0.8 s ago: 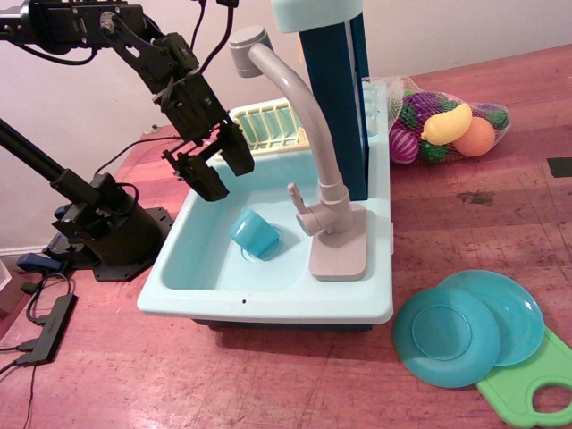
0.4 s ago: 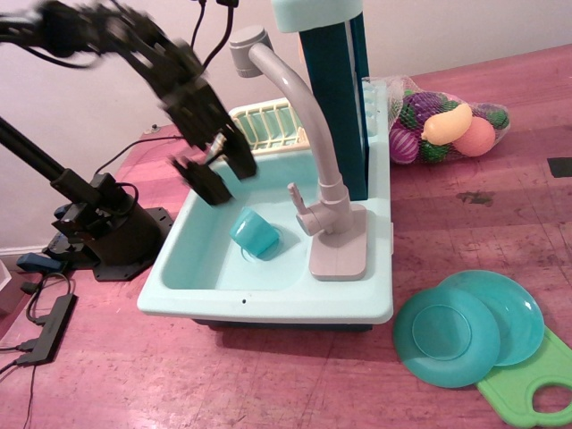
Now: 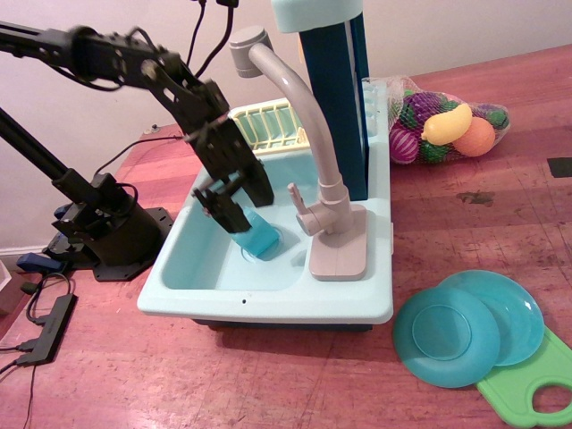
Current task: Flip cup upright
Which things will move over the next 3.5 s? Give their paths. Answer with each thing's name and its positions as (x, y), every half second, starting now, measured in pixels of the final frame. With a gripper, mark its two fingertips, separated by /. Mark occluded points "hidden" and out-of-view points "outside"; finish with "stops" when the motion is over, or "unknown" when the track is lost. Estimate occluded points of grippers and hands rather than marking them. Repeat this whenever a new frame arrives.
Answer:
teal plastic cup: (254, 232) (253, 232) (250, 230) (251, 230) (240, 254) (234, 258) stops
black robot gripper: (242, 230)/(265, 204) (243, 232)/(264, 213) (242, 227)/(255, 218) (238, 228)/(245, 223) (223, 259)/(229, 255) (203, 283)/(228, 262) (192, 262)/(229, 231) (183, 206)/(220, 169)

